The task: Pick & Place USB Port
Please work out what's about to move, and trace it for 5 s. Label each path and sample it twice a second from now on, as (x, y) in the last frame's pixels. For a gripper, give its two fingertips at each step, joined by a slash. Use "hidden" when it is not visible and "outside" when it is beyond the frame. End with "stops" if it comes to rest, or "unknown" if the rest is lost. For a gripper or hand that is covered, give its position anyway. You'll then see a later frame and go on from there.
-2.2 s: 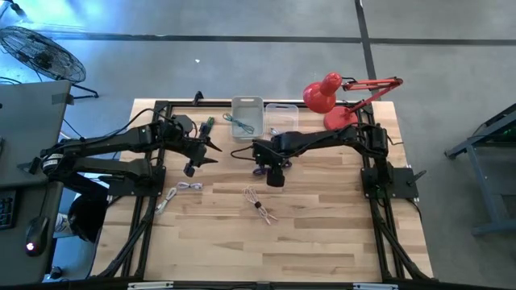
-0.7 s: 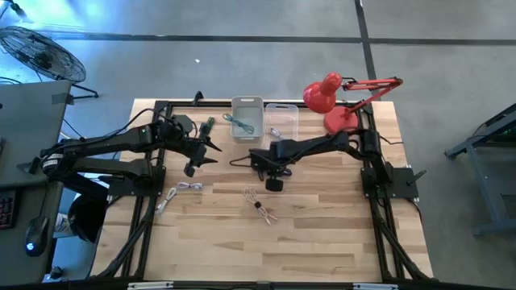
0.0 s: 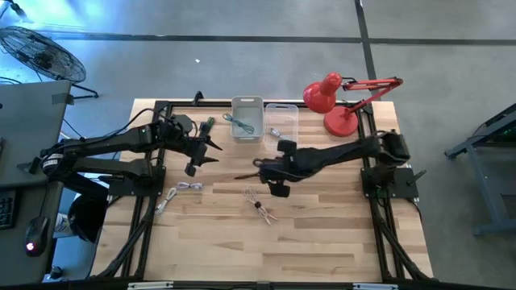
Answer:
dark purple coiled cable: hidden (268, 163) (262, 161) (255, 159) (251, 158) (253, 159) (250, 164) (248, 160) (245, 158) (244, 158) (235, 150)
robot's left gripper: (222, 150)/(219, 160) (235, 148)/(231, 158) (245, 150)/(242, 160) (247, 156)/(242, 166) (248, 158)/(243, 168) (249, 156)/(244, 166) (250, 153)/(246, 164) (248, 157)/(243, 167) (247, 159)/(244, 166) (247, 161)/(246, 163) (238, 157)/(238, 159)
robot's right gripper: (276, 167)/(276, 167) (275, 162)/(275, 162) (269, 160)/(269, 160) (261, 158)/(261, 158) (253, 158)/(253, 158) (253, 160)/(253, 160) (254, 165)/(254, 165) (251, 160)/(251, 160) (248, 160)/(248, 160) (248, 160)/(248, 160) (251, 162)/(251, 157)

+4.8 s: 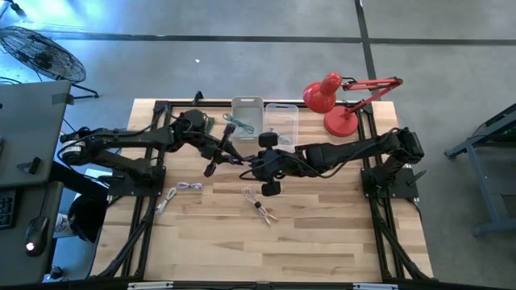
dark purple coiled cable: (244, 159) (222, 136) (224, 126) (230, 122) (236, 119) (237, 118) (236, 118) (237, 116) (239, 114) (240, 115) (241, 118)
robot's left gripper: (244, 162)/(243, 164) (226, 139)/(226, 140) (229, 127)/(229, 129) (234, 121)/(234, 122) (241, 123)/(240, 124) (242, 115)/(241, 120) (242, 114)/(241, 120) (244, 110)/(243, 116) (246, 108)/(245, 114) (245, 107)/(245, 115) (244, 102)/(244, 116)
robot's right gripper: (250, 164)/(250, 160) (258, 160)/(258, 154) (264, 157)/(264, 153) (265, 161)/(266, 157) (265, 160)/(266, 157) (265, 160)/(265, 157) (265, 160)/(265, 158) stops

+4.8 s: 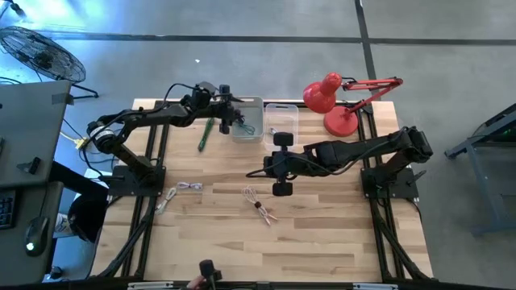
dark purple coiled cable: (240, 118) (243, 118) (256, 121) stops
robot's left gripper: (244, 102)/(244, 116) (249, 106)/(248, 120) (253, 104)/(253, 118) (221, 104)/(221, 120) (197, 104)/(203, 118) (193, 116)/(201, 128) (189, 127)/(198, 137) (194, 136)/(203, 146) (197, 140)/(206, 148) (198, 144)/(206, 152) (197, 144)/(197, 145)
robot's right gripper: (265, 164)/(265, 162) (265, 163)/(265, 162) (266, 164)/(266, 163) (268, 164)/(268, 163) (268, 164)/(268, 163) (268, 167)/(268, 166) (269, 169)/(269, 168) (270, 170)/(270, 169) (272, 173)/(271, 172) (276, 176)/(276, 175) (277, 175)/(277, 174)

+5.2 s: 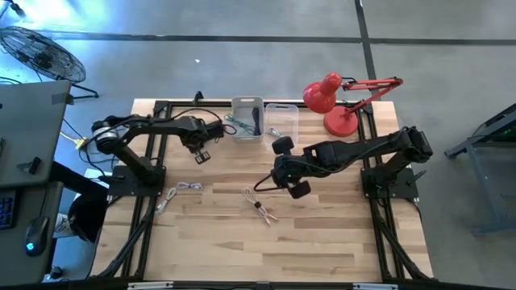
dark green coiled cable: hidden hidden (232, 102) (238, 104) (246, 106) (252, 109) (251, 112) (252, 115) (252, 119) stops
robot's left gripper: (192, 143)/(193, 144) (193, 131)/(194, 132) (219, 121)/(220, 122) (233, 118)/(234, 118) (242, 120)/(243, 121) (245, 127)/(246, 127) (241, 129)/(244, 131) (246, 129)/(250, 133) (237, 127)/(237, 135) (211, 150)/(211, 158) (190, 169)/(186, 176)
robot's right gripper: (277, 169)/(277, 168) (277, 145)/(277, 144) (282, 137)/(282, 136) (297, 138)/(297, 138) (314, 148)/(314, 148) (315, 156)/(315, 156) (316, 160)/(316, 160) (316, 163)/(316, 163) (311, 181)/(311, 181) (298, 184)/(297, 179) (296, 185)/(296, 177)

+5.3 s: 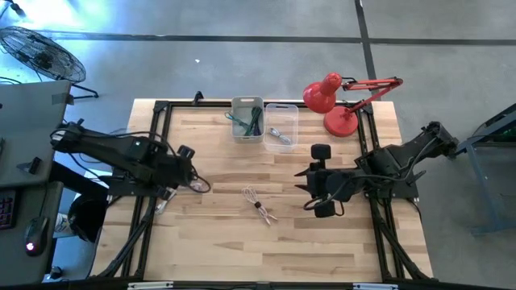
pale lavender coiled cable: (189, 186) (189, 186) (189, 186) (189, 186) (189, 186) (189, 186) hidden hidden hidden (223, 169) (234, 180)
robot's left gripper: (190, 175)/(186, 181) (190, 177)/(187, 184) (195, 179)/(192, 186) (190, 180)/(188, 186) (192, 184)/(190, 190) (190, 182)/(188, 189) (191, 180)/(191, 181) (207, 175)/(206, 176) (209, 152)/(209, 154) (228, 167)/(228, 169) (238, 179)/(238, 181)
robot's right gripper: (296, 185)/(295, 177) (297, 189)/(296, 181) (299, 188)/(298, 180) (304, 204)/(302, 196) (301, 208)/(300, 200) (301, 208)/(299, 200) (300, 211)/(298, 203) (299, 215)/(297, 207) (291, 200)/(289, 193) (281, 180)/(280, 172) (274, 180)/(274, 165)

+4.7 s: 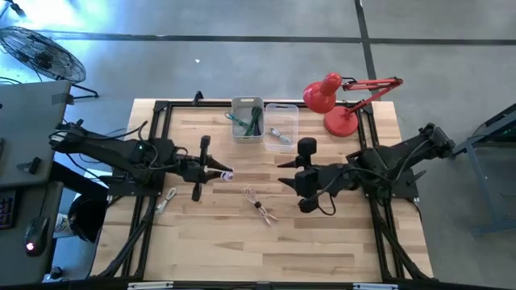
pale lavender coiled cable: (228, 175) (238, 183) (243, 180) (247, 184) (248, 185) (248, 185) (248, 185) (248, 181) (250, 174) (252, 166) (263, 126)
robot's left gripper: (232, 173)/(232, 174) (243, 181)/(243, 182) (248, 178)/(248, 180) (252, 182)/(252, 183) (254, 182)/(253, 184) (254, 182)/(253, 184) (254, 183)/(253, 184) (255, 181)/(254, 182) (255, 179)/(254, 182) (250, 166)/(248, 173) (233, 154)/(232, 161)
robot's right gripper: (279, 179)/(278, 168) (272, 183)/(271, 168) (258, 190)/(256, 176) (256, 189)/(254, 175) (254, 192)/(251, 177) (252, 192)/(248, 177) (251, 189)/(249, 182) (251, 183)/(250, 182) (251, 181)/(251, 181) (251, 174)/(251, 174) (269, 119)/(269, 119)

